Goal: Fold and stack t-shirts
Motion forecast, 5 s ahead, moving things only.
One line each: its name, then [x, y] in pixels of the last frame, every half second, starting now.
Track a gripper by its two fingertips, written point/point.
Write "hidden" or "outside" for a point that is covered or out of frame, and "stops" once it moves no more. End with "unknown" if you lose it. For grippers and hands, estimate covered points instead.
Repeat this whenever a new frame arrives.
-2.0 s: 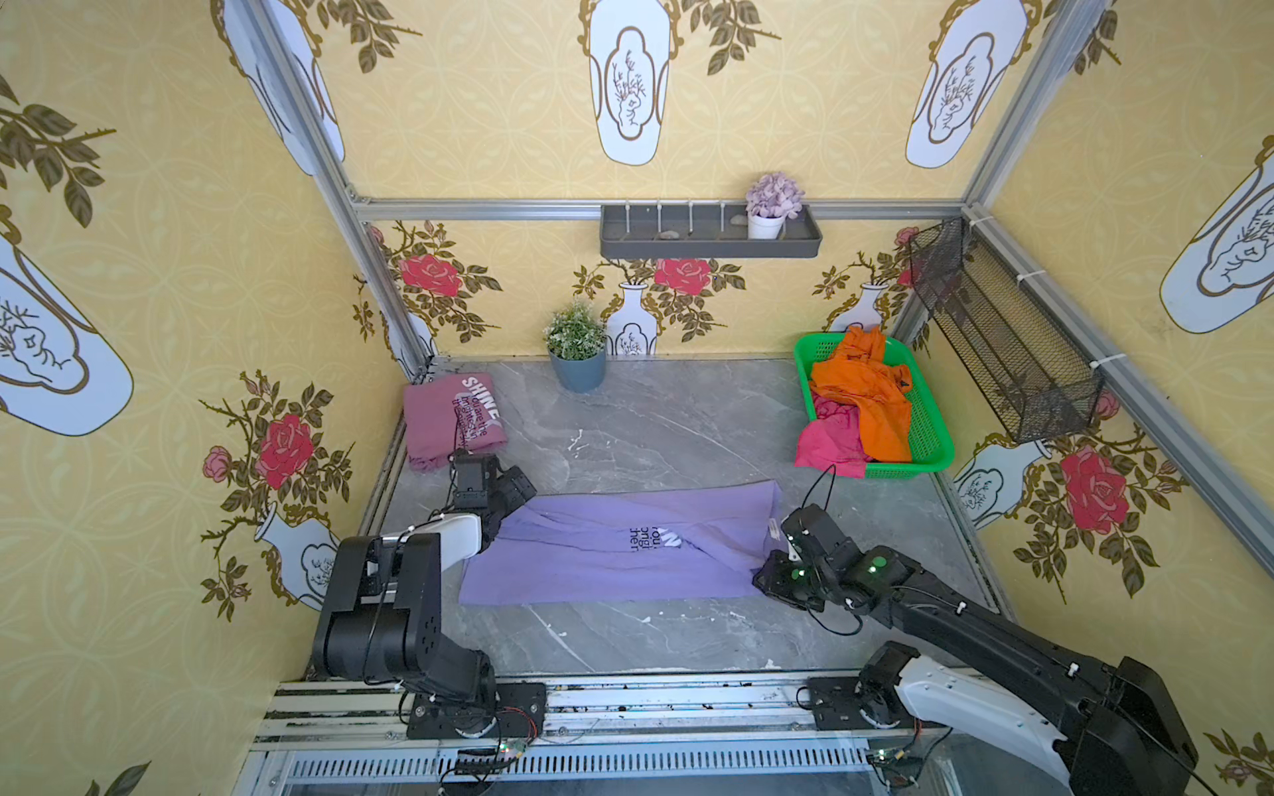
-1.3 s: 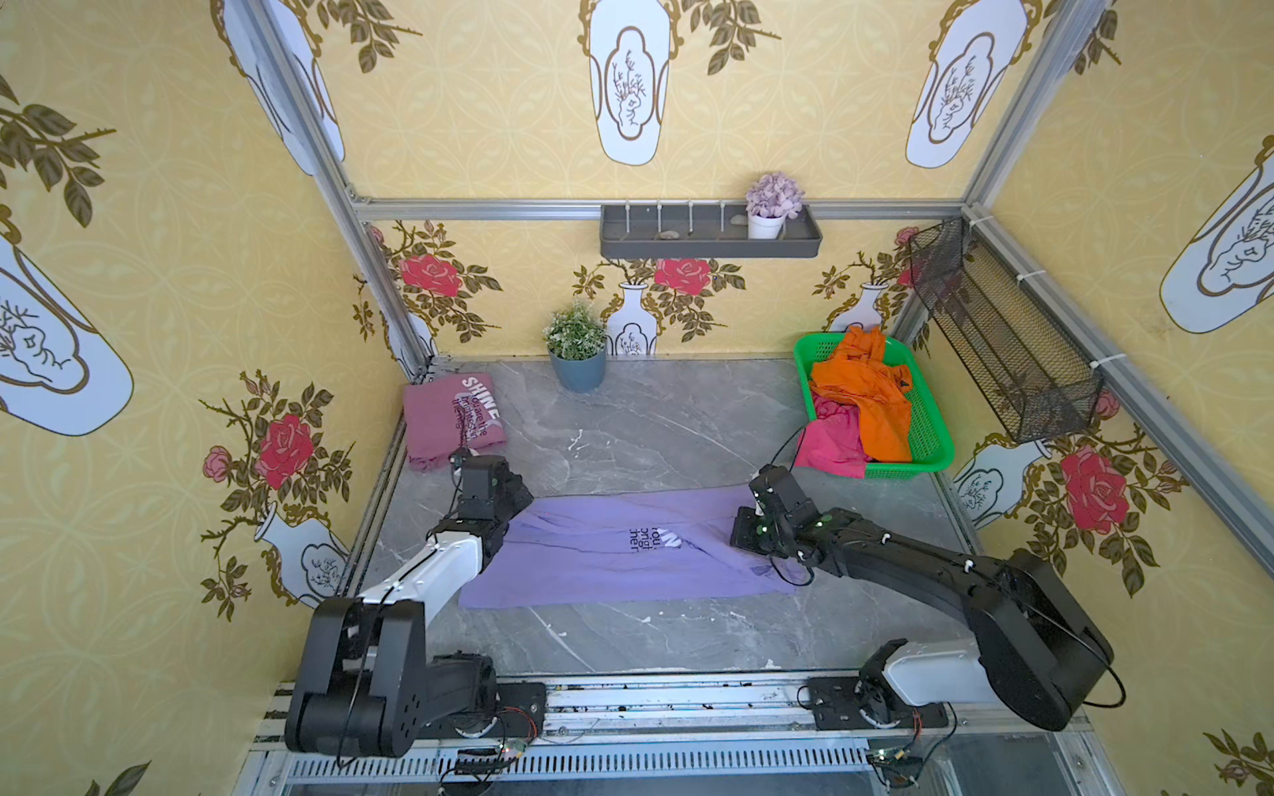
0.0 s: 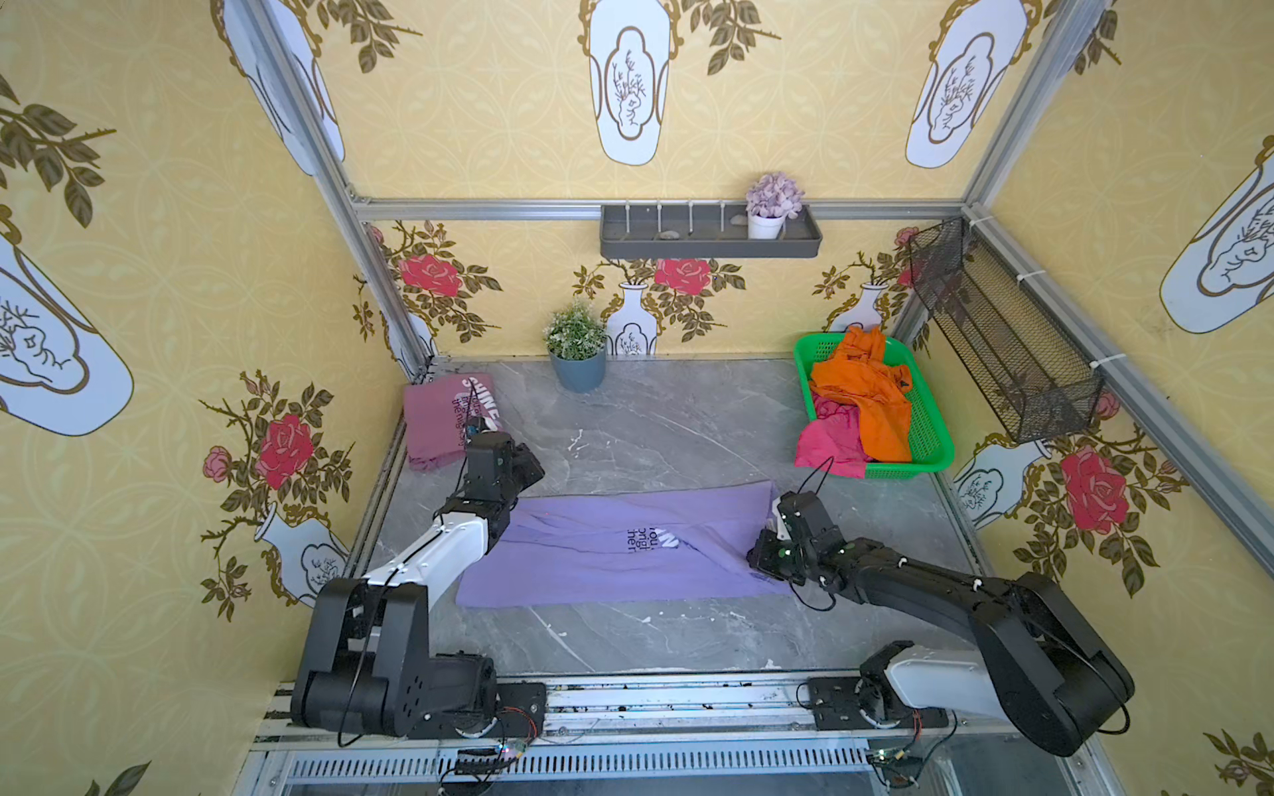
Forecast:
purple t-shirt: [625, 545] [616, 536] [624, 523] [668, 552] [665, 536] [662, 520] stops
robot's left gripper: [523, 456]/[526, 454] [538, 502]/[540, 501] [586, 537]/[587, 536] [672, 553]/[684, 550] [655, 465]/[658, 465] [659, 444]/[660, 443] [614, 429]/[653, 415] [639, 542]/[640, 542] [624, 608]/[625, 608] [661, 619]/[663, 619] [588, 614]/[633, 607]
robot's right gripper: [748, 557]/[749, 557] [739, 522]/[740, 522] [698, 431]/[699, 432] [697, 405]/[703, 407] [698, 531]/[698, 531] [693, 553]/[703, 556] [673, 582]/[674, 582] [686, 548]/[692, 548] [717, 543]/[723, 544] [718, 576]/[740, 581] [698, 641]/[724, 643]

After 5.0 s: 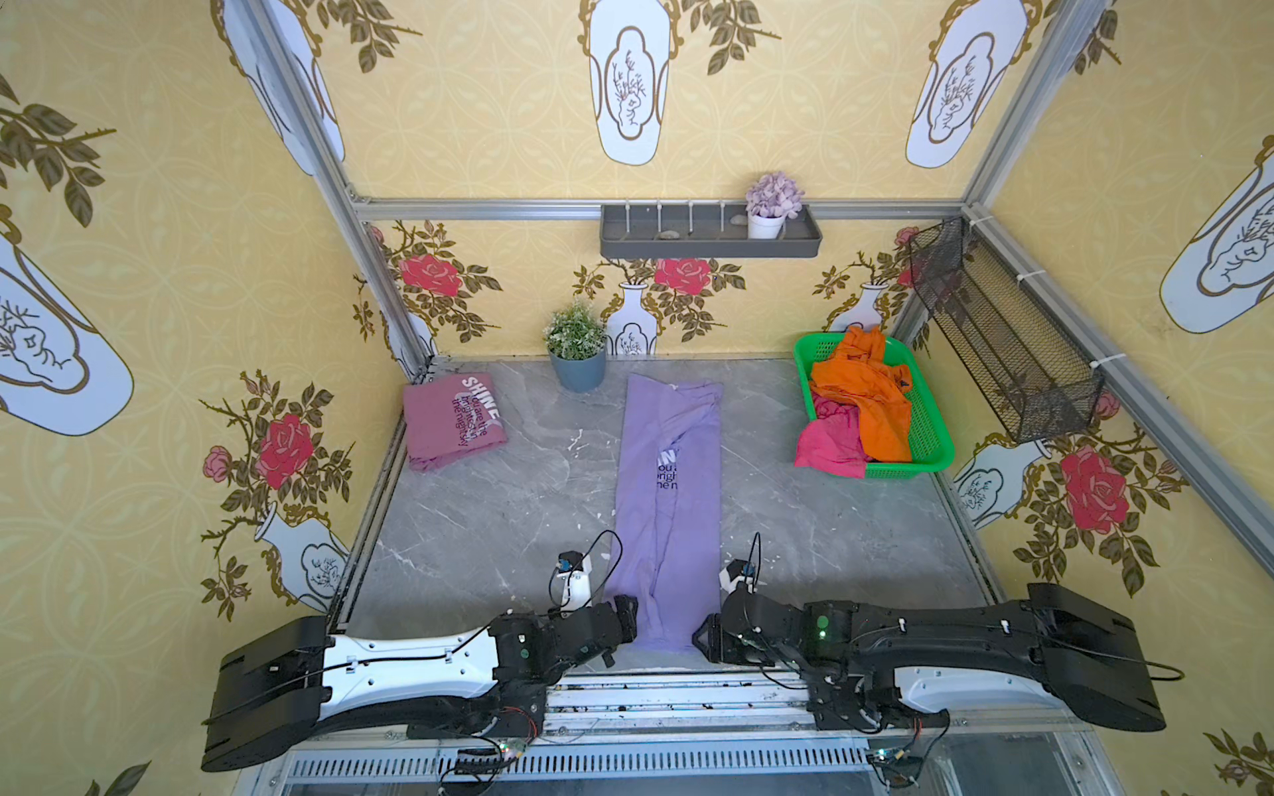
purple t-shirt: [665, 515] [667, 524] [670, 530] [673, 500] [673, 487] [673, 478] [671, 477] [667, 474] [671, 482] stops
robot's left gripper: [590, 613]/[636, 605] [619, 625]/[622, 625] [636, 631]/[637, 631] [631, 547]/[632, 547] [628, 498]/[629, 497] [634, 482]/[635, 482] [620, 479]/[652, 470] [590, 496]/[626, 486] [659, 494]/[660, 493] [675, 467]/[676, 467] [625, 478]/[658, 475]
robot's right gripper: [696, 640]/[721, 642] [715, 638]/[716, 638] [709, 643]/[710, 643] [735, 560]/[735, 560] [727, 505]/[728, 505] [719, 480]/[719, 480] [714, 473]/[726, 475] [686, 544]/[686, 544] [695, 559]/[695, 559] [721, 589]/[721, 589] [735, 560]/[748, 563]

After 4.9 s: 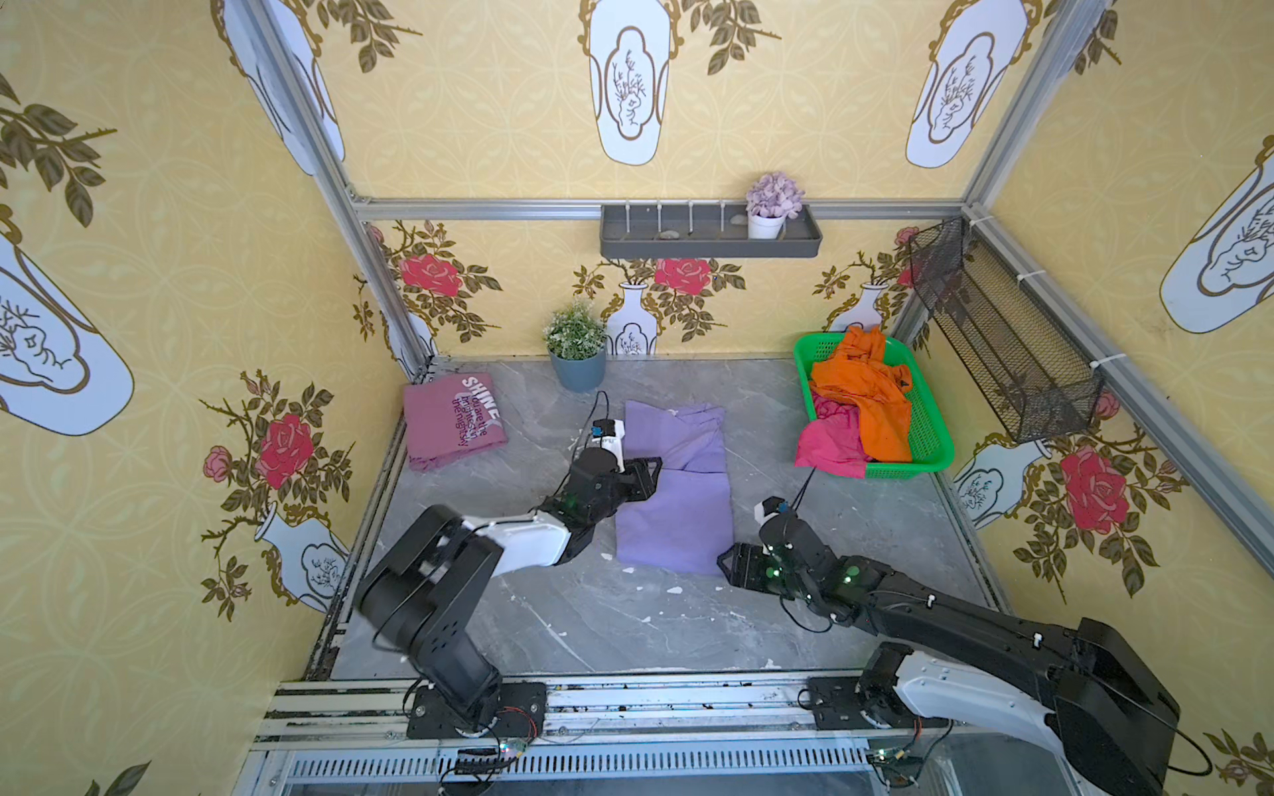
robot's left gripper: [642, 463]/[661, 461] [644, 530]/[646, 530] [637, 548]/[646, 547] [615, 559]/[655, 555] [634, 564]/[653, 562] [634, 571]/[636, 570] [637, 566]/[639, 566] [628, 533]/[630, 532] [644, 480]/[646, 479] [647, 456]/[648, 455] [646, 449]/[650, 448]
robot's right gripper: [720, 561]/[748, 567] [701, 539]/[701, 539] [709, 548]/[723, 550] [734, 576]/[755, 581] [714, 565]/[733, 570] [732, 570]/[733, 570] [734, 573]/[735, 573] [731, 541]/[732, 541] [741, 489]/[741, 489] [732, 459]/[733, 459] [721, 453]/[724, 454]

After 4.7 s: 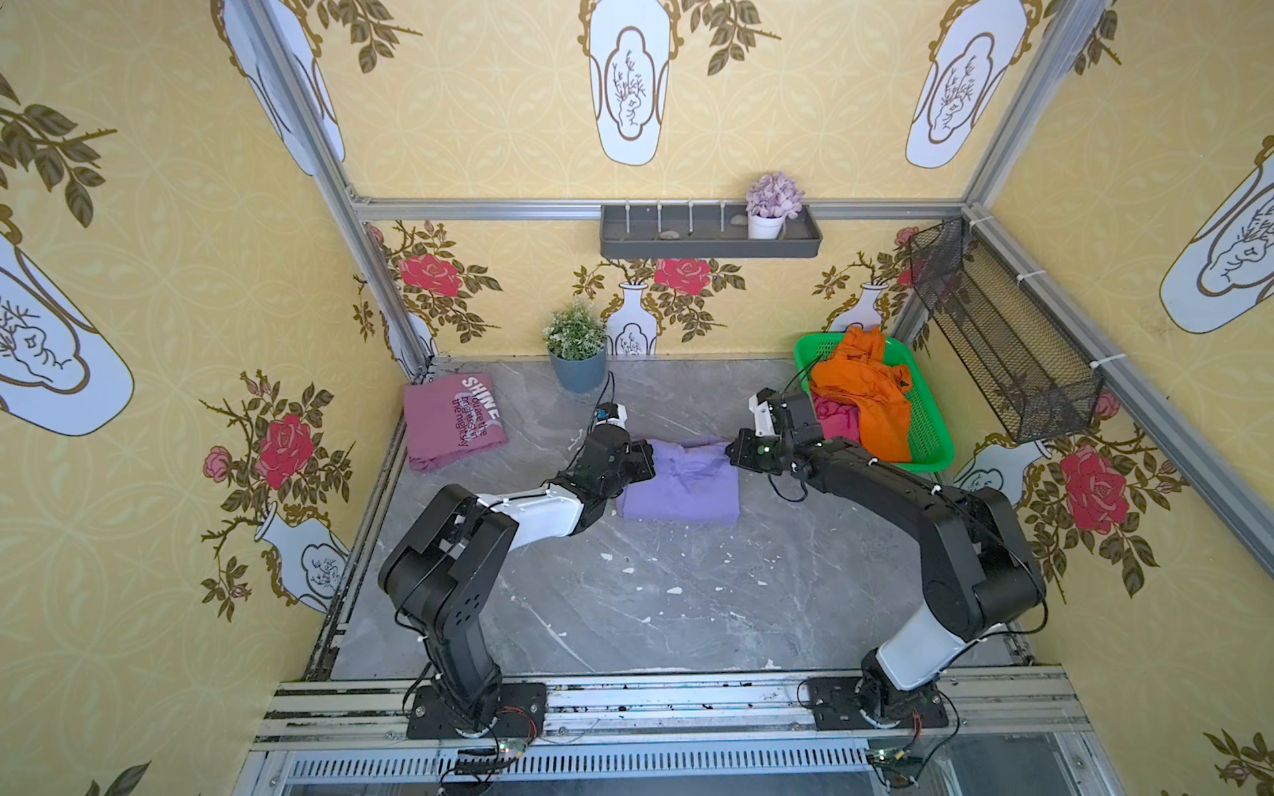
purple t-shirt: [681, 482] [680, 482] [679, 482] [678, 483] [677, 482] [676, 485] [674, 501] [668, 516] [665, 527] stops
robot's left gripper: [649, 448]/[651, 447] [619, 450]/[650, 440] [678, 477]/[679, 477] [657, 467]/[659, 467] [683, 394]/[685, 394] [646, 431]/[648, 431] [631, 515]/[632, 515] [632, 534]/[633, 534] [607, 539]/[608, 539] [589, 546]/[590, 545] [594, 530]/[596, 529]
robot's right gripper: [727, 450]/[728, 450] [722, 443]/[733, 445] [704, 501]/[704, 501] [699, 498]/[706, 498] [695, 585]/[696, 585] [707, 550]/[708, 550] [719, 496]/[720, 497] [712, 480]/[713, 480] [660, 567]/[660, 567] [647, 515]/[648, 515] [631, 517]/[632, 517]

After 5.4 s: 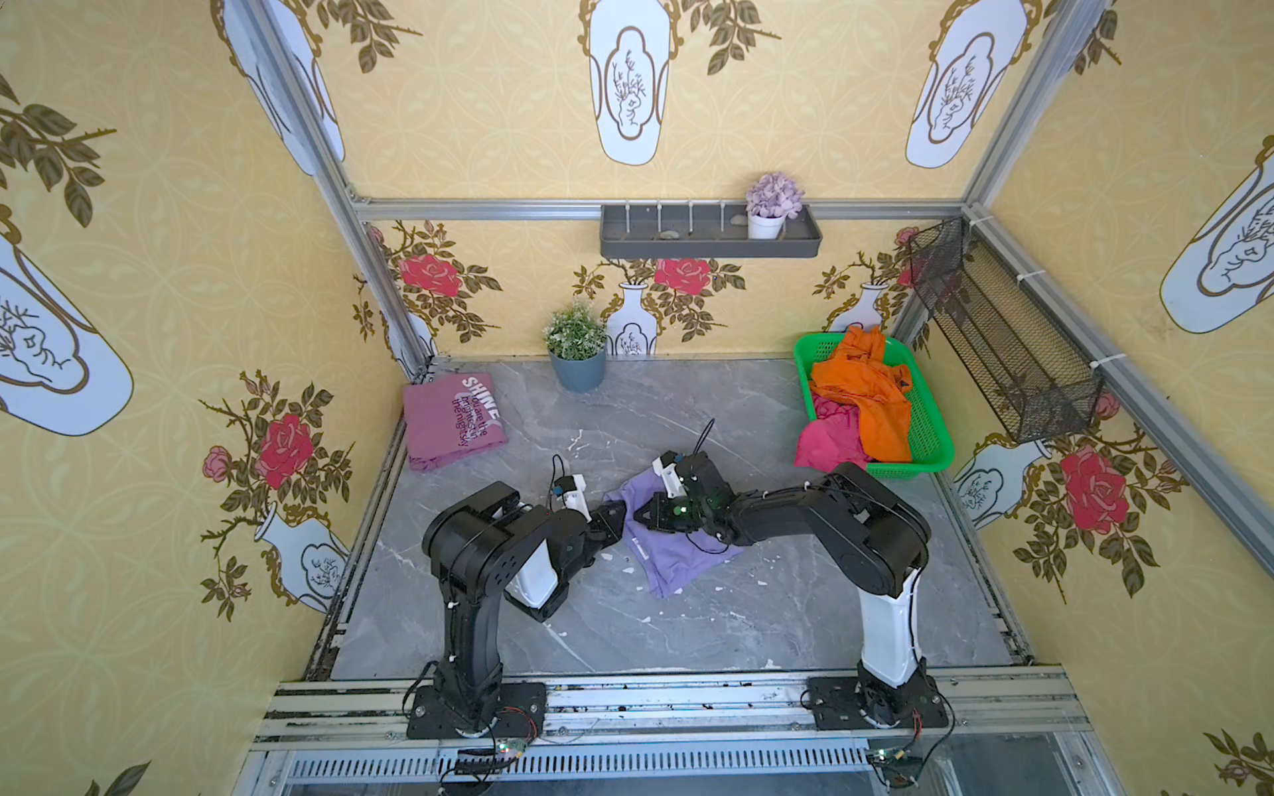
purple t-shirt: [673, 527] [673, 527] [673, 527] [673, 527] [673, 528] [677, 531] [669, 521] [665, 519] [665, 518] [665, 518] [644, 503]
robot's left gripper: [623, 511]/[628, 509] [603, 520]/[634, 505] [582, 518]/[616, 504] [607, 518]/[636, 508] [623, 517]/[641, 509] [633, 511]/[634, 510] [615, 506]/[617, 505] [604, 506]/[632, 492] [612, 497]/[636, 486] [625, 493]/[632, 490] [616, 475]/[618, 474]
robot's right gripper: [637, 516]/[637, 516] [635, 514]/[636, 514] [637, 514]/[637, 514] [638, 514]/[638, 514] [639, 516]/[639, 516] [638, 521]/[638, 521] [653, 493]/[661, 494] [677, 518]/[678, 518] [677, 535]/[677, 535] [678, 536]/[678, 536] [672, 526]/[680, 527]

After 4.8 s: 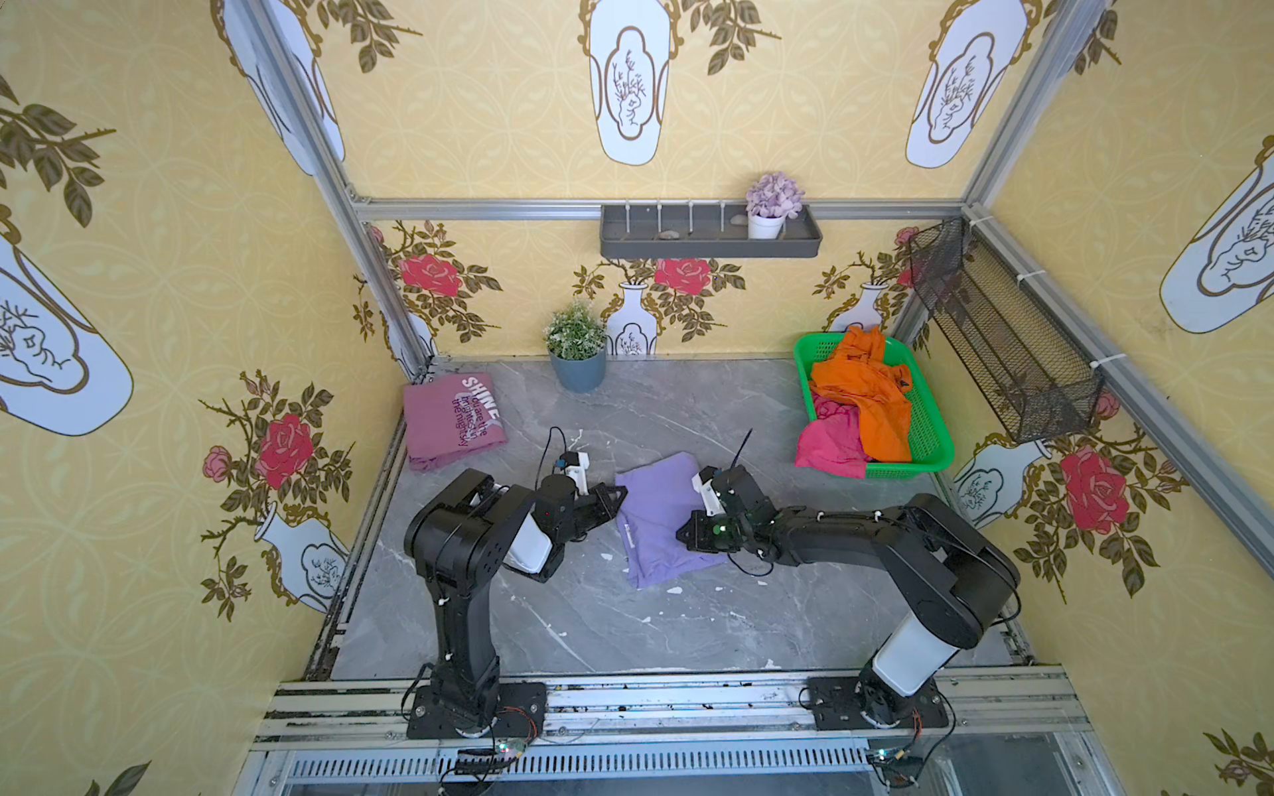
purple t-shirt: [665, 519] [612, 478] [555, 437] [515, 407] [487, 403] [468, 406] [454, 408] stops
robot's left gripper: [625, 492]/[626, 491] [584, 428]/[585, 427] [523, 402]/[524, 401] [483, 357]/[484, 356] [444, 367]/[445, 366] [415, 356]/[416, 355] [382, 392]/[408, 355] [536, 426]/[561, 410] [474, 489]/[527, 477] [467, 475]/[517, 464] [466, 482]/[518, 475]
robot's right gripper: [676, 535]/[677, 535] [682, 507]/[691, 507] [701, 515]/[709, 516] [712, 520]/[720, 521] [711, 520]/[719, 521] [710, 520]/[719, 522] [710, 520]/[718, 521] [716, 489]/[756, 495] [791, 455]/[843, 462] [850, 486]/[900, 502] [840, 486]/[889, 497]

